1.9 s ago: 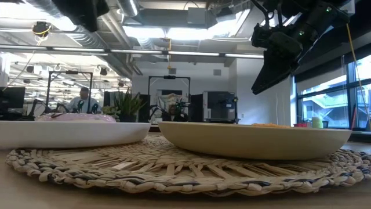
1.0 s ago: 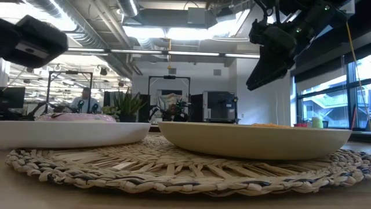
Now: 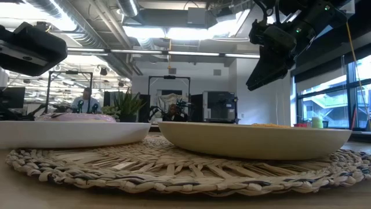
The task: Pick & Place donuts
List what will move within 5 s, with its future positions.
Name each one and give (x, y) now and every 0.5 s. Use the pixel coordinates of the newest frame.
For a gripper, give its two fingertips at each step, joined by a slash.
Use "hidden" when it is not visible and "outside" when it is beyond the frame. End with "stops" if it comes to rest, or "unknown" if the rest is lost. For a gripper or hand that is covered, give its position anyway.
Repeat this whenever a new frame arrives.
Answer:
chocolate-frosted donut: hidden hidden (100, 62) (216, 85) (222, 116) (222, 131) stops
robot's left gripper: outside outside (154, 61)/(154, 61) (215, 90)/(215, 90) (228, 110)/(228, 110) (222, 131)/(223, 131) (222, 131)/(223, 132) (219, 127)/(223, 129) (219, 101)/(222, 100) (227, 46)/(227, 40) outside
robot's right gripper: (247, 86)/(249, 90) (248, 87)/(250, 90) (248, 87)/(250, 90) (251, 90)/(252, 92) (251, 90)/(252, 93) (251, 91)/(253, 94) (252, 91)/(253, 94) (252, 91)/(253, 94) (271, 81)/(263, 89) (349, 76)/(327, 87) outside

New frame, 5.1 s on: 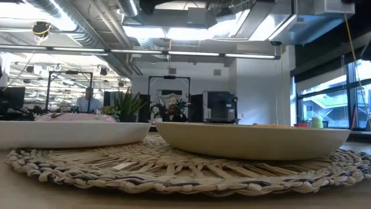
robot's left gripper: outside outside stops
robot's right gripper: outside outside outside outside outside outside outside outside outside outside (293, 105)/(293, 105)

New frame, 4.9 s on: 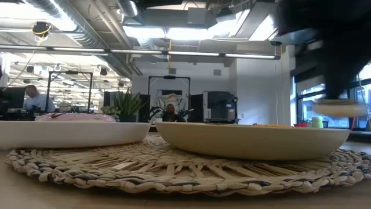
small drizzled donut: (340, 108) (269, 124) (267, 129) stops
robot's left gripper: (183, 0)/outside (182, 2)/outside (182, 3)/outside (182, 3)/outside (182, 3)/outside (182, 2)/outside (194, 18)/(197, 15) (187, 74)/(192, 73) (183, 89)/(190, 87) (183, 92)/(193, 88) (171, 108)/(182, 106)
robot's right gripper: (330, 105)/(330, 105) (264, 123)/(264, 123) (262, 129)/(262, 129) (264, 129)/(260, 128) (277, 112)/(269, 112) (289, 63)/(281, 70) (275, 62)/(269, 69) (276, 63)/(269, 70) (279, 70)/(272, 76) (281, 74)/(274, 79) (281, 73)/(274, 79)

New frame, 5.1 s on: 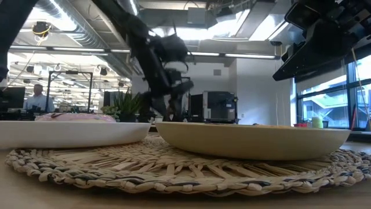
blue-frosted donut: hidden hidden hidden (178, 92) (137, 90) (118, 104) (121, 109) (122, 110) (118, 111) stops
robot's left gripper: (170, 117)/(181, 116) (168, 127)/(179, 126) (171, 126)/(175, 126) (177, 83)/(177, 83) (124, 84)/(124, 84) (115, 107)/(115, 107) (121, 109)/(122, 109) (121, 109)/(123, 108) (122, 110)/(127, 108) (139, 83)/(145, 81) (144, 69)/(150, 69)
robot's right gripper: (281, 73)/(274, 78) (281, 73)/(274, 78) (281, 73)/(274, 78) (281, 75)/(275, 80) (281, 74)/(274, 80) (281, 74)/(274, 79) (282, 75)/(275, 80) (282, 75)/(275, 80) (282, 75)/(275, 80) (269, 76)/(265, 80) (244, 81)/(245, 83)

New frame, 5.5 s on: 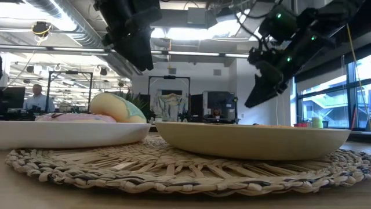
white-frosted donut: hidden hidden hidden hidden (213, 81) (215, 71) (216, 72) (216, 72) (215, 74) (158, 70) (83, 58)
robot's left gripper: (145, 69)/(151, 69) (147, 68)/(153, 68) (147, 68)/(153, 67) (153, 64)/(160, 63) (184, 61)/(192, 56) (199, 71)/(207, 66) (202, 69)/(210, 64) (203, 69)/(209, 65) (206, 67)/(206, 67) (161, 67)/(161, 66) (83, 42)/(82, 41)
robot's right gripper: (246, 106)/(248, 107) (247, 126)/(256, 127) (246, 132)/(253, 133) (245, 129)/(246, 129) (211, 73)/(212, 73) (215, 67)/(215, 67) (216, 66)/(217, 66) (216, 66)/(217, 66) (217, 69)/(218, 69) (246, 44)/(247, 48) (260, 73)/(262, 75)

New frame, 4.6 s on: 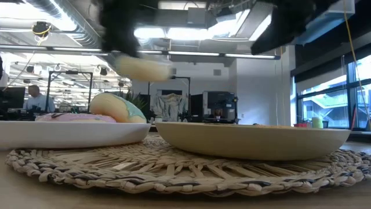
blue-frosted donut: (118, 111) (118, 111) (121, 111) (124, 112) stops
white-frosted donut: (144, 69) (68, 55) (55, 77) (42, 98) (40, 107) (43, 108) stops
robot's left gripper: (139, 64)/(140, 63) (69, 50)/(69, 50) (29, 82)/(28, 82) (41, 102)/(39, 102) (52, 101)/(48, 100) (56, 102)/(48, 99) (60, 102)/(50, 99) (91, 51)/(85, 42) (139, 9)/outside (139, 7)/outside (115, 27)/(112, 17)
robot's right gripper: (251, 50)/(251, 54) (259, 72)/(261, 73) (249, 60)/(252, 64) (247, 57)/(250, 62) (248, 57)/(250, 61) (250, 57)/(251, 62) (250, 57)/(251, 63) (252, 60)/(250, 62) (249, 69)/(245, 74) (278, 57)/(272, 65) (291, 49)/(284, 58)

